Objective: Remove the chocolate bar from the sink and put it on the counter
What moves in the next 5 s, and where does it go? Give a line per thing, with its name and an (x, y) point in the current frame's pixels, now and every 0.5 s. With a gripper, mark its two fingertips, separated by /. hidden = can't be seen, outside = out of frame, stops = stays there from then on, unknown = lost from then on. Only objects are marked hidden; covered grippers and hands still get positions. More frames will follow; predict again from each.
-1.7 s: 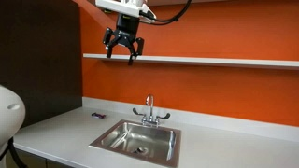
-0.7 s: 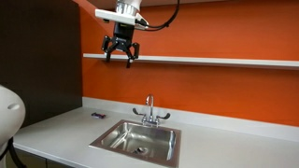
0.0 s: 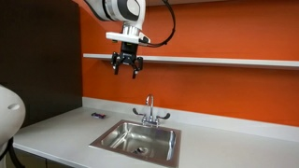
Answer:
gripper: (134, 79)/(117, 75) (131, 89)/(115, 85) (127, 94)/(113, 90) (127, 104)/(114, 100) (127, 114)/(115, 110) (128, 124)/(116, 120) (128, 131)/(118, 127) (129, 138)/(119, 133) (131, 143)/(122, 137) (132, 143)/(122, 137) (132, 146)/(123, 140)

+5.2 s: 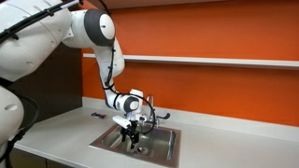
dark wrapped chocolate bar: (135, 153) (135, 153) (135, 153) (134, 153) (132, 153) (131, 153) (130, 151) (131, 145) (131, 137) (126, 132) (116, 128)
gripper: (132, 148)/(124, 142) (133, 152)/(125, 146) (134, 155)/(126, 148) (134, 156)/(127, 149) (131, 157)/(128, 154) (131, 156)/(129, 153) (135, 152)/(132, 150) (137, 146)/(135, 143) (138, 137)/(135, 135) (134, 133)/(130, 131) (122, 126)/(118, 125)

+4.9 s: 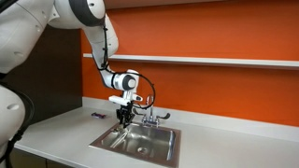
dark wrapped chocolate bar: (119, 128) (108, 126) (98, 124) (93, 127) (90, 129) stops
gripper: (125, 128)/(121, 127) (113, 123)/(108, 122) (104, 123)/(99, 122) (98, 125)/(93, 125) (95, 128)/(90, 127) (95, 130)/(89, 129) (96, 131)/(88, 130) (101, 128)/(87, 126) (105, 125)/(92, 123) (107, 123)/(94, 121) (108, 126)/(95, 124)

